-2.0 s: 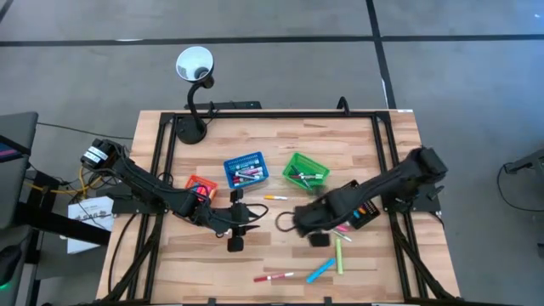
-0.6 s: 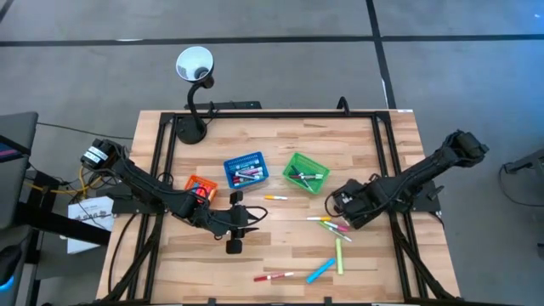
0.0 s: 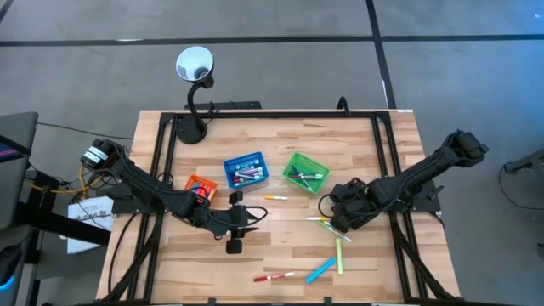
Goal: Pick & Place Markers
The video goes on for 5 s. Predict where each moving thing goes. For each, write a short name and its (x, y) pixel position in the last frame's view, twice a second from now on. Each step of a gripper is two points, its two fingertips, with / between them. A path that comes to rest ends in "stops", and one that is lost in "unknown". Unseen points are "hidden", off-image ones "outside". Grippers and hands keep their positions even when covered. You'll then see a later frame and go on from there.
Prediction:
robot's right gripper: (334, 210)/(339, 201) (329, 219)/(333, 212) (314, 221)/(315, 213) (314, 220)/(315, 213) (312, 218)/(313, 216) (307, 213)/(307, 213) (322, 218)/(324, 211) (325, 215)/(327, 209) (326, 214)/(327, 211) (319, 212)/(319, 210) (345, 205)/(346, 204)

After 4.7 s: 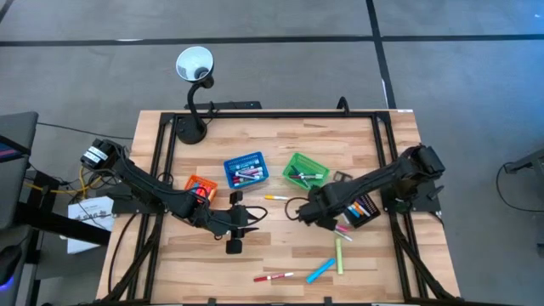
pink-capped white marker: hidden hidden hidden (219, 226) (219, 226) (219, 226) hidden (247, 207) (251, 206) stops
robot's left gripper: (259, 220)/(258, 228) (255, 220)/(255, 228) (258, 210)/(258, 218) (226, 217)/(225, 224) (216, 220)/(216, 227) (218, 220)/(218, 227) (229, 216)/(229, 217) (248, 205)/(248, 207) (250, 207)/(250, 208) stops
robot's right gripper: (332, 200)/(333, 200) (351, 204)/(351, 203) (349, 207)/(353, 201) (313, 194)/(317, 185) (293, 197)/(294, 188) (293, 198)/(294, 190) (282, 201)/(284, 190) (264, 208)/(264, 197) (257, 212)/(256, 205) stops

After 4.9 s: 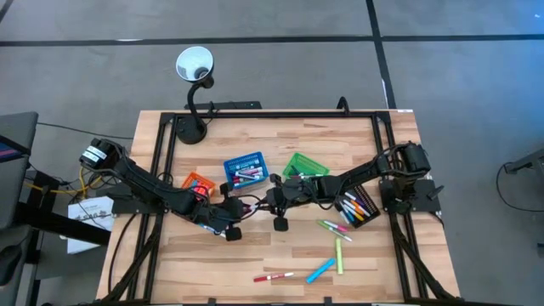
pink-capped white marker: (252, 207) hidden hidden (349, 205) (348, 206) hidden hidden (349, 205) stops
robot's right gripper: (256, 209)/(256, 207) (280, 199)/(280, 197) (349, 191)/(350, 190) (360, 202)/(362, 201) (354, 199)/(362, 194) (316, 202)/(321, 192) (291, 190)/(294, 182) (284, 193)/(286, 187) (270, 203)/(271, 196) stops

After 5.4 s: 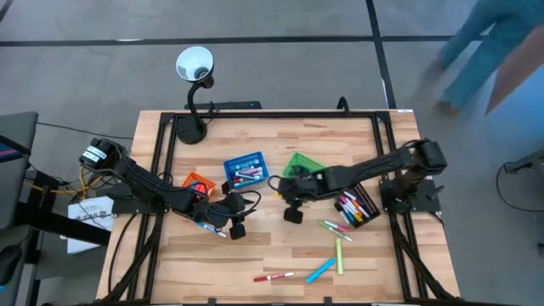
yellow-capped white marker: (286, 195) hidden hidden hidden hidden hidden hidden hidden (353, 200) stops
robot's right gripper: (281, 198)/(282, 197) (323, 194)/(323, 193) (355, 201)/(356, 200) (354, 204)/(356, 202) (358, 202)/(361, 199) (356, 204)/(363, 196) (356, 204)/(363, 196) (354, 208)/(361, 201) (346, 226)/(347, 226) (345, 228)/(345, 228) (351, 226)/(351, 226)

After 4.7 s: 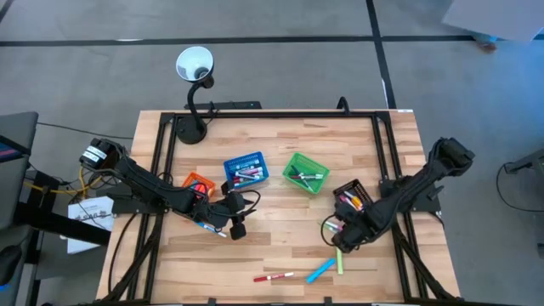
robot's right gripper: (348, 229)/(348, 229) (355, 222)/(355, 222) (354, 215)/(354, 215) (343, 222)/(345, 220) (339, 216)/(345, 210) (344, 218)/(349, 213) (343, 219)/(345, 214) (339, 219)/(340, 217) (340, 208)/(341, 207) (358, 199)/(359, 197) (357, 203)/(358, 201)

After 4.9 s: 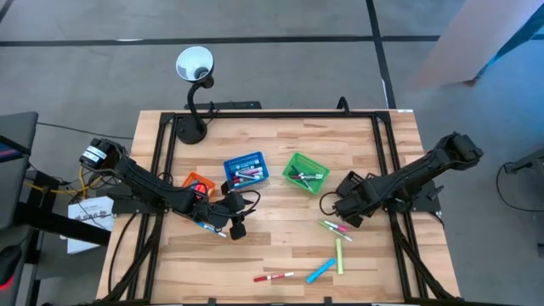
blue-capped white marker: (212, 229) (212, 229) (212, 229) hidden (208, 238) (208, 238) (209, 236) (226, 224) (246, 210) (257, 202) (258, 203)
robot's left gripper: (254, 204)/(255, 210) (253, 213)/(254, 219) (230, 216)/(230, 223) (222, 225)/(220, 233) (219, 224)/(218, 232) (211, 234)/(207, 241) (211, 232)/(207, 237) (236, 228)/(236, 230) (250, 202)/(250, 203) (259, 201)/(259, 203) (259, 203)/(260, 204)
robot's right gripper: (359, 202)/(360, 200) (357, 204)/(360, 199) (342, 204)/(347, 195) (302, 211)/(304, 201) (293, 211)/(294, 202) (292, 211)/(293, 202) (290, 213)/(291, 204) (280, 208)/(281, 199) (277, 204)/(279, 195) (274, 203)/(275, 195) (260, 207)/(261, 199)

